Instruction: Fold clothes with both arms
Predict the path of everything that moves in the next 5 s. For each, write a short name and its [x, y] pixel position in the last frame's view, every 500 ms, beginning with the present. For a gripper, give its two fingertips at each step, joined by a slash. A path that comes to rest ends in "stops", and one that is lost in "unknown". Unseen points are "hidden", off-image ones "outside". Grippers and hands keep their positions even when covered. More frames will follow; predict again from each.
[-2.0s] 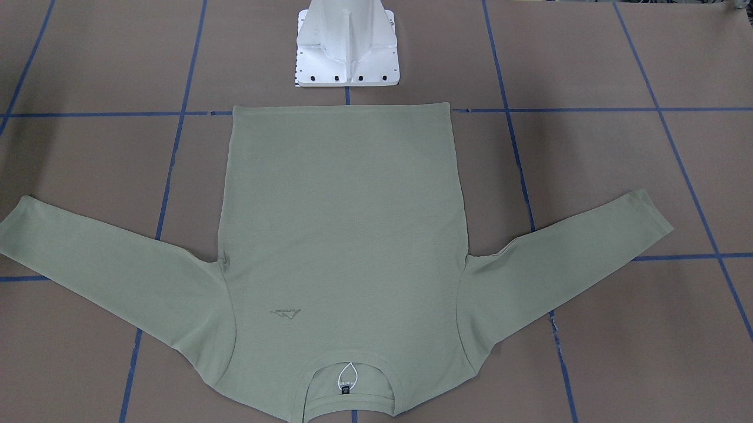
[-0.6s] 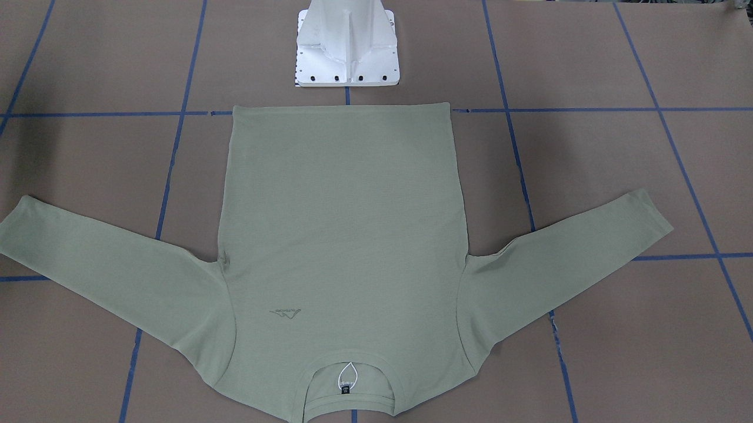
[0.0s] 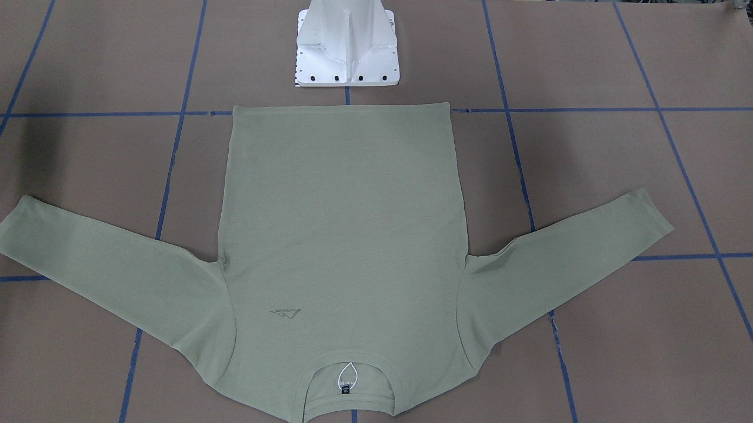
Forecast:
robot's right gripper: outside outside [12, 221]/outside [15, 219]/outside [27, 218]/outside [29, 217]/outside [29, 216]/outside [23, 220]/[4, 226] [18, 222]/[11, 224] [13, 217]/[10, 218] [47, 221]/[44, 222]

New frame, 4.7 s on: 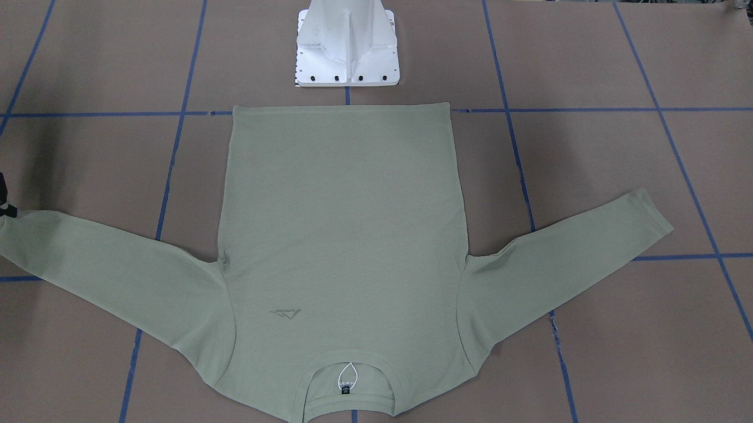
green long-sleeve shirt: [338, 267] [348, 267] [358, 267] [368, 266] stops
robot's right gripper: [17, 215]/[15, 216] [82, 225]/[80, 226] [222, 225]/[219, 226] [348, 217]/[345, 218] [393, 211]/[390, 212] [411, 220]/[408, 221] [430, 239]/[427, 241] [443, 239]/[440, 240] [448, 239]/[444, 240] [499, 221]/[462, 237] [494, 217]/[449, 234]

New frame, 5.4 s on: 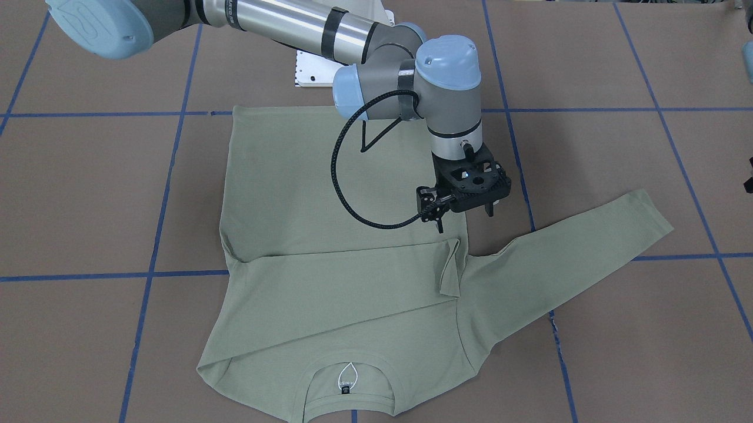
robot's left gripper: outside/[712, 203] [715, 204]/[675, 204] [696, 204]/[662, 212] [675, 204]/[644, 214] [673, 206]/[642, 216] [673, 207]/[642, 217] [671, 208]/[642, 218] [669, 208]/[642, 218] [666, 209]/[641, 217] [660, 211]/[642, 217] [652, 214]/[645, 216]
robot's right gripper: [451, 207]/[403, 218] [326, 202]/[274, 206] [195, 203]/[139, 209] [155, 194]/[97, 202] [155, 191]/[97, 200] [156, 190]/[98, 199] [156, 188]/[97, 196] stops

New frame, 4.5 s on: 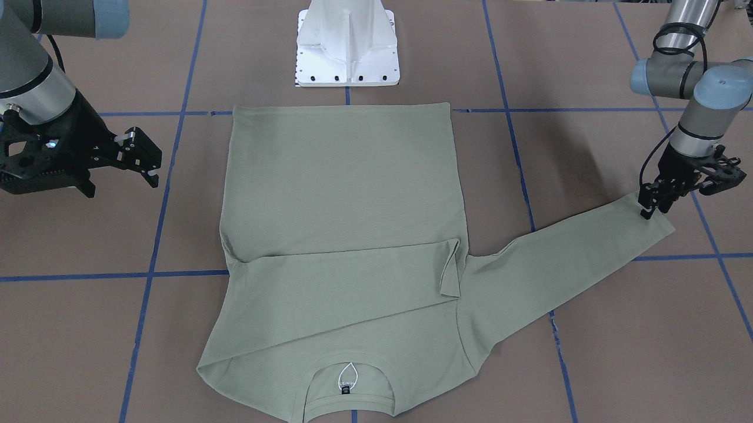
green long-sleeve shirt: [373, 264] [372, 265] [371, 265] [371, 266] [361, 265] [350, 265] [344, 264] stops
robot's left gripper: [660, 212]/[643, 217] [651, 214]/[645, 216] [643, 212]/[642, 212] [612, 199]/[611, 199] [540, 203]/[539, 203] [438, 213]/[436, 214] [294, 233]/[292, 233] [269, 232]/[267, 233] [245, 211]/[240, 212] [257, 204]/[224, 209] [313, 206]/[270, 209]
robot's right gripper: [155, 184]/[97, 193] [153, 184]/[95, 193] [153, 184]/[94, 193] [145, 180]/[87, 189] [113, 172]/[56, 179] [71, 170]/[12, 176] [40, 167]/outside [37, 176]/outside [37, 183]/outside [44, 189]/outside [80, 189]/[27, 196]

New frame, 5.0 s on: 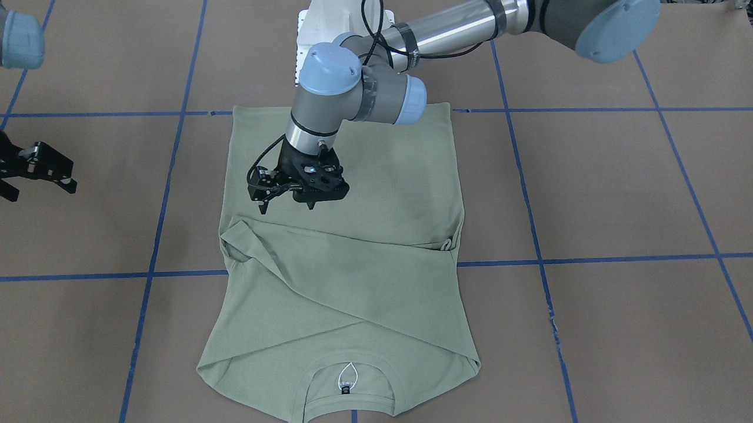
robot's left gripper: [307, 207]/[264, 210] [400, 191]/[358, 188] [472, 162]/[430, 156] [497, 145]/[455, 138] [493, 141]/[451, 133] [492, 140]/[450, 132] [492, 140]/[450, 132] [492, 140]/[450, 132] [493, 140]/[451, 132] [470, 127]/[432, 125] [455, 105]/[422, 108]
robot's right gripper: [73, 189]/[20, 197] [143, 178]/[96, 183] [202, 151]/[160, 152] [251, 118]/[214, 118] [260, 113]/[224, 111] [259, 115]/[226, 113] [256, 118]/[226, 115] [248, 116]/[239, 115] [246, 113]/[244, 113] [253, 104]/[251, 104] [253, 104]/[251, 104]

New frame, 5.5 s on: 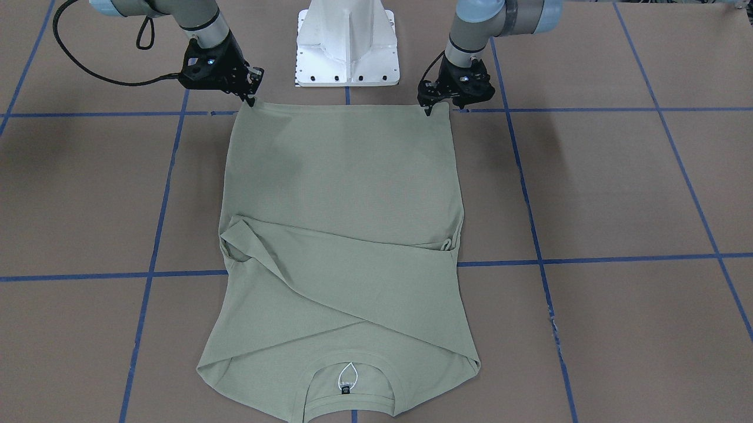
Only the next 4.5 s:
green long-sleeve shirt: [341, 262] [341, 262] [341, 262] [341, 262] [341, 262] [341, 260] [341, 250] [341, 238] [340, 220] [338, 201]
robot's left gripper: [458, 108]/[428, 114] [456, 108]/[429, 114] [451, 106]/[427, 111] [449, 108]/[431, 111] [443, 109]/[435, 110] [439, 107]/[438, 107] [444, 89]/[442, 90] [435, 51]/[434, 51] [433, 13]/[431, 13] [446, 43]/[444, 43]
robot's right gripper: [253, 105]/[251, 105] [253, 105]/[251, 105] [253, 104]/[251, 104] [253, 103]/[251, 103] [252, 103]/[250, 103] [251, 104]/[249, 104] [245, 94]/[243, 94] [241, 53]/[239, 53] [231, 20]/[229, 20] [224, 62]/[222, 62]

